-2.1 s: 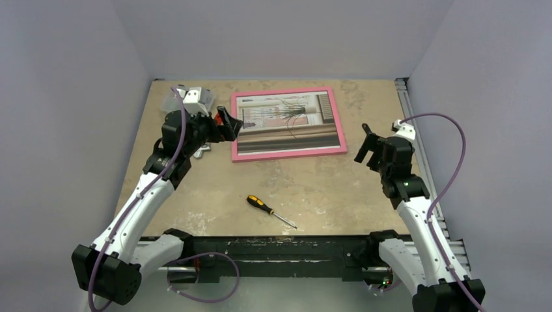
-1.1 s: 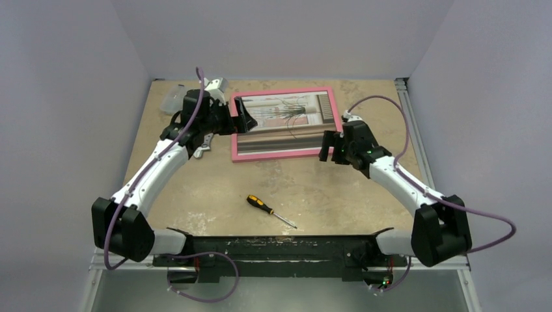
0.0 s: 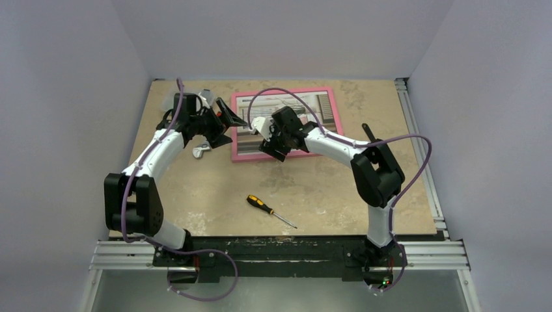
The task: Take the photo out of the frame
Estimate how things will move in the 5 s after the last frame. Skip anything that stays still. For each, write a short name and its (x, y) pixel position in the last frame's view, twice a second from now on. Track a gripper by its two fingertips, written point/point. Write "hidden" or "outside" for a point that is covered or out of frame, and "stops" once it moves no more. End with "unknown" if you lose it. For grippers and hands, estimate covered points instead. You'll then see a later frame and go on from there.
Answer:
pink picture frame: (285, 122) (285, 122) (288, 123) (291, 125) (291, 132) (291, 134) (291, 135) (291, 139) stops
robot's left gripper: (233, 139)/(245, 124) (233, 139)/(245, 123) (231, 141)/(243, 125) (222, 172)/(229, 151) (234, 168)/(238, 148) (243, 167)/(245, 150) (243, 158)/(244, 153) (239, 158)/(241, 153) (236, 159)/(238, 153) (235, 164)/(239, 152) (199, 146)/(209, 125)
robot's right gripper: (274, 154)/(279, 141) (272, 157)/(274, 147) (273, 158)/(275, 152) (272, 159)/(273, 157) (269, 162)/(270, 159) (267, 161)/(268, 158) (266, 164)/(267, 161) (268, 171)/(284, 157) (276, 172)/(287, 162) (282, 168)/(285, 164) (282, 159)/(285, 155)

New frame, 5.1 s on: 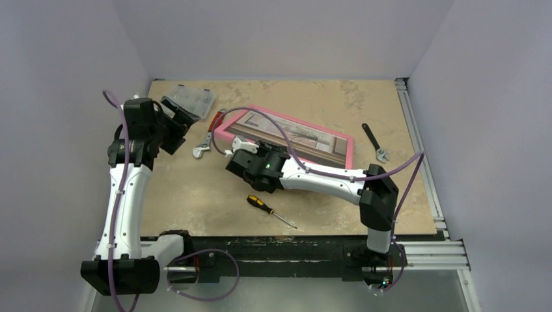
pink picture frame: (291, 141) (280, 138) (285, 136) (296, 134) (288, 140) (280, 147) (278, 152) stops
yellow and black screwdriver: (269, 210) (269, 210) (269, 210) (268, 211) (265, 220) (261, 232) (260, 239) (261, 239) (262, 240) (266, 224) (291, 192)
robot's left gripper: (185, 138)/(198, 118) (182, 146)/(197, 132) (187, 143)/(201, 130) (198, 144)/(211, 132) (204, 145)/(216, 133) (210, 146)/(221, 133) (214, 146)/(225, 134) (217, 148)/(228, 135) (218, 148)/(228, 135) (222, 148)/(232, 136) (246, 155)/(257, 145)
robot's right gripper: (282, 152)/(285, 147) (267, 105)/(272, 102) (289, 97)/(293, 95) (320, 102)/(324, 102) (316, 120)/(319, 121) (310, 136)/(327, 137) (259, 191)/(270, 177) (237, 243)/(241, 225) (241, 244)/(243, 236) (243, 222)/(244, 217) (295, 164)/(299, 163)

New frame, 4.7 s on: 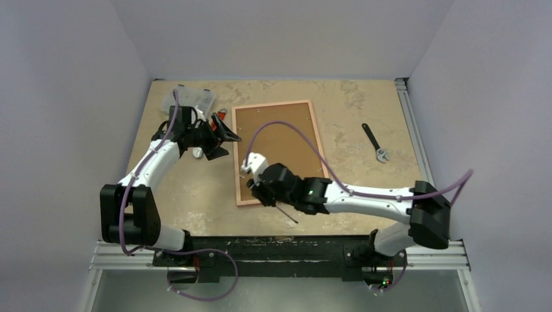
yellow and black screwdriver: (272, 203) (308, 182) (301, 174) (297, 173) (294, 174) (297, 181) (298, 185) (298, 188) (298, 185) (299, 180) (300, 176)
robot's left gripper: (229, 151)/(240, 139) (261, 161)/(271, 154) (286, 179)/(295, 180) (295, 193)/(299, 193) (297, 193)/(297, 193) (295, 200)/(295, 200) (297, 207)/(297, 207) (296, 209)/(296, 209) (296, 209)/(296, 209) (286, 189)/(295, 195) (286, 180)/(296, 185)
robot's right gripper: (254, 192)/(257, 188) (309, 156)/(313, 157) (308, 150)/(308, 151) (303, 150)/(303, 151) (300, 155)/(307, 154) (303, 176)/(311, 172) (302, 182)/(302, 182) (302, 177)/(301, 176) (301, 176)/(301, 175) (307, 169)/(307, 170) (309, 165)/(308, 167)

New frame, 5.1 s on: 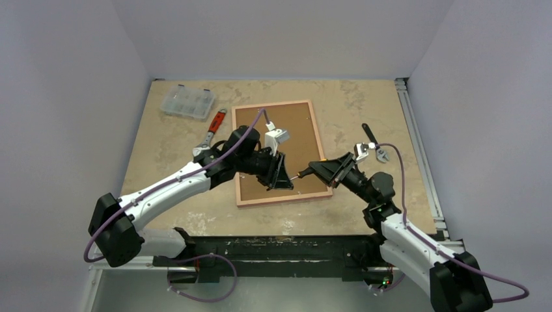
yellow and black screwdriver: (299, 176) (292, 184) (292, 197) (292, 199) (312, 189) (333, 180) (339, 180) (339, 182) (337, 180) (335, 179) (339, 175)
robot's left gripper: (289, 184)/(293, 186) (283, 196)/(283, 196) (280, 206)/(280, 206) (279, 208)/(279, 208) (271, 180)/(277, 186) (270, 181)/(276, 181) (283, 188)/(283, 188) (283, 191)/(283, 191) (280, 195)/(280, 195) stops
robot's right gripper: (309, 164)/(309, 167) (301, 175)/(306, 173) (297, 201)/(297, 196) (297, 205)/(297, 201) (303, 190)/(306, 188) (333, 181)/(338, 182) (335, 181)/(340, 182) (335, 184)/(340, 185) (332, 183)/(338, 184) stops

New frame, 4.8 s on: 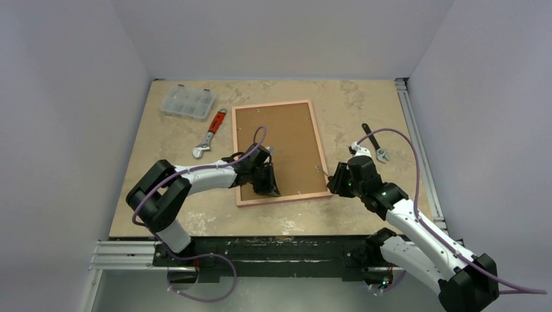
pink picture frame: (278, 152) (278, 152) (278, 152) (278, 152) (280, 155) (296, 168) (300, 172) (297, 174) (291, 178) stops
yellow and black screwdriver: (333, 179) (350, 166) (374, 164) (379, 165) (381, 165) (388, 163) (388, 162) (378, 163) (375, 163) (396, 162) (411, 164)
robot's left gripper: (280, 195)/(280, 195) (274, 190)/(284, 190) (277, 193)/(286, 201) (284, 195)/(290, 202) (295, 201)/(298, 204) (333, 203)/(344, 207) (286, 167)/(296, 166) (261, 177)/(270, 174) (262, 190)/(275, 191) (324, 210)/(333, 220) (329, 210)/(335, 218)
robot's right gripper: (328, 185)/(334, 186) (346, 168)/(351, 169) (370, 174)/(374, 175) (373, 174)/(377, 175) (374, 174)/(379, 175) (384, 174)/(389, 176) (380, 174)/(384, 175) (371, 174)/(376, 175) (367, 174)/(372, 176) (393, 173)/(397, 175) (403, 178)/(408, 180)

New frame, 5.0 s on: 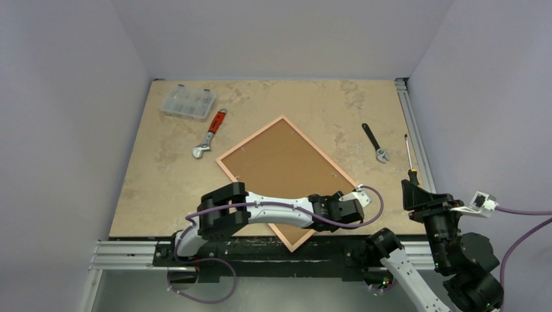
pink picture frame: (288, 180) (284, 171) (276, 156) (274, 154) (273, 156) (267, 166) (264, 177) (263, 176) (259, 174) stops
yellow and black screwdriver: (411, 165) (410, 166) (407, 165) (401, 165) (396, 165) (377, 167) (352, 171) (341, 181) (335, 171) (320, 172) (317, 177)
robot's left gripper: (329, 210)/(335, 218) (332, 210)/(333, 211) (326, 173)/(327, 173) (280, 157)/(290, 156) (247, 171)/(255, 168) (236, 188)/(244, 183) (242, 202)/(253, 200) (259, 166)/(271, 166) (264, 164)/(275, 167) (276, 179)/(286, 180) (266, 185)/(279, 184)
robot's right gripper: (403, 178)/(408, 180) (403, 179)/(407, 182) (400, 179)/(404, 181) (392, 178)/(396, 181) (390, 178)/(395, 180) (375, 176)/(379, 177) (346, 178)/(351, 180) (334, 189)/(340, 191) (327, 178)/(332, 179) (315, 172)/(320, 173) (312, 190)/(318, 191)

